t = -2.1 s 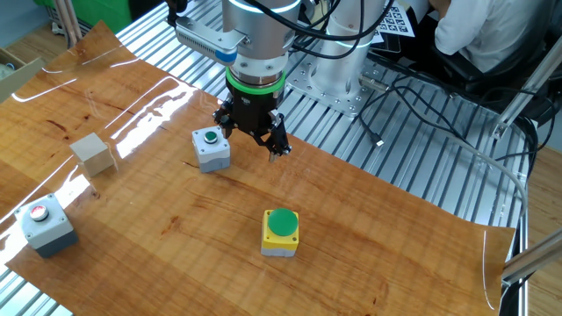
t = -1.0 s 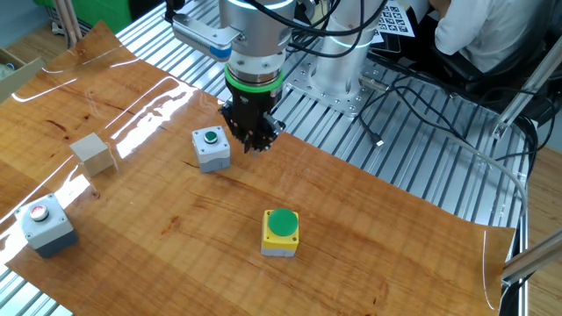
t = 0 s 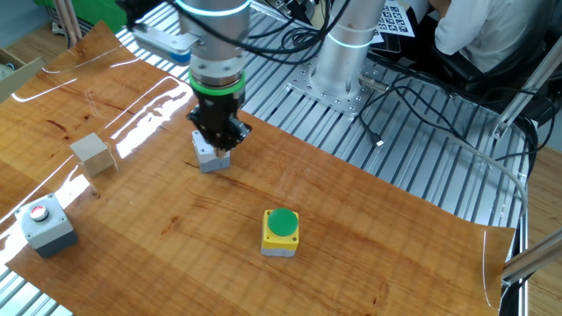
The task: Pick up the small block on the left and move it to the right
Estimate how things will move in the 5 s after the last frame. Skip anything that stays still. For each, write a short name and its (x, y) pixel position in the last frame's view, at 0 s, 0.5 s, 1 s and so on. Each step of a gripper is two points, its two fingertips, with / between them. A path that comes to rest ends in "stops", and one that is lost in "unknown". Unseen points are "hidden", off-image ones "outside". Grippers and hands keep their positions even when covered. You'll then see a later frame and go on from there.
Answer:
gripper: (221, 153)/(221, 153) (204, 156)/(204, 156) (183, 159)/(183, 159) (168, 156)/(168, 156) (151, 154)/(151, 154) (149, 165)/(149, 165) (149, 165)/(149, 165) (150, 163)/(150, 163) (150, 163)/(150, 163) (128, 169)/(127, 169) (113, 174)/(103, 167)

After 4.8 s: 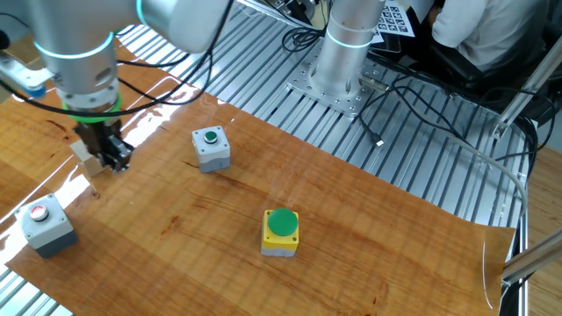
gripper: (115, 171)/(109, 167) (115, 176)/(95, 161) (112, 176)/(95, 165) (103, 173)/(102, 172) (105, 170)/(105, 170) (105, 164)/(101, 161) (103, 156)/(83, 141) (100, 153)/(74, 134) (100, 152)/(75, 133) (100, 153)/(78, 135) (102, 156)/(81, 137)

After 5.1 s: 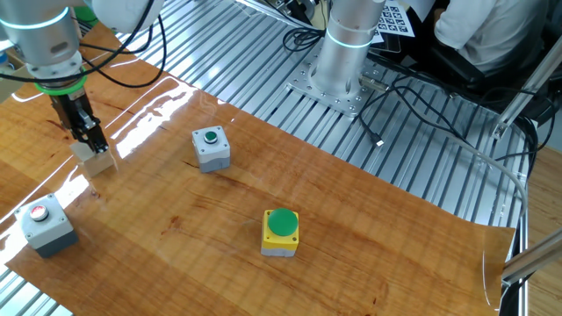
small wooden block: (92, 154) (92, 153) (108, 155) (127, 157) (141, 161) (148, 167) (148, 165) (149, 164) (149, 167) (180, 178) (196, 187)
gripper: (101, 156)/(80, 138) (101, 154)/(85, 141) (108, 156)/(92, 143) (136, 154)/(119, 141) (160, 163)/(143, 148) (158, 167)/(140, 152) (161, 164)/(139, 152) (162, 163)/(139, 153) (162, 165)/(140, 154) (194, 180)/(173, 166) (226, 196)/(206, 180)

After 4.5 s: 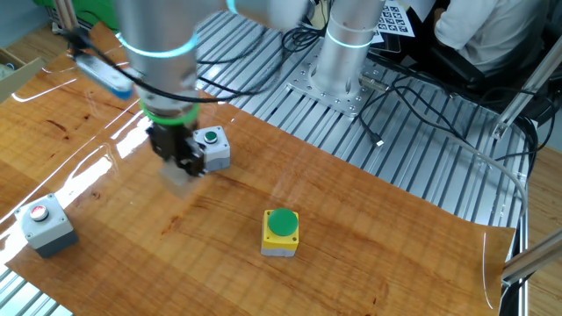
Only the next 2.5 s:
small wooden block: (180, 178) (196, 187) (211, 196) (224, 204) (225, 206) (226, 208)
gripper: (173, 173)/(152, 160) (208, 189)/(188, 174) (235, 200)/(216, 183) (237, 203)/(217, 188) (238, 204)/(216, 191) (236, 209)/(215, 195)

